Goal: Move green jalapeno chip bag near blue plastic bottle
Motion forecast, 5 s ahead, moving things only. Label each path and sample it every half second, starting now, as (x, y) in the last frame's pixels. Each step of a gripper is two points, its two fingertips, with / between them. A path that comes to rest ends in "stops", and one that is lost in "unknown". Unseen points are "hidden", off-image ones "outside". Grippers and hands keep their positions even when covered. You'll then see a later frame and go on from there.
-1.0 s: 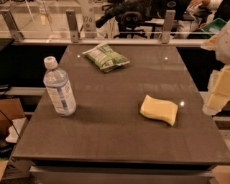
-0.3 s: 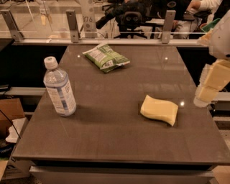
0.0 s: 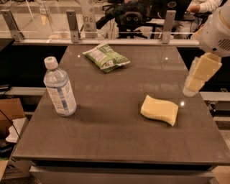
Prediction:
robot gripper: (188, 93)/(192, 37) (170, 81)/(180, 33) (154, 70)/(167, 30) (140, 67)/(153, 32) (127, 68)/(140, 34) (119, 68)/(131, 36) (110, 68)/(122, 38) (104, 70)/(115, 40) (101, 72)/(110, 42) (103, 74)/(111, 45) (106, 72)/(112, 49)

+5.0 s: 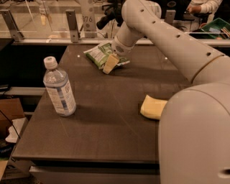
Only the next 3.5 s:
green jalapeno chip bag: (106, 57) (109, 56) (107, 62) (102, 69) (97, 75) (93, 80) (92, 83) (92, 86)
robot gripper: (106, 72)/(112, 49) (109, 68)/(113, 56) (110, 67)/(112, 61) (107, 74)/(108, 67) (102, 82)/(104, 74) (98, 88)/(100, 80) (97, 91)/(99, 78) (96, 94)/(99, 75)

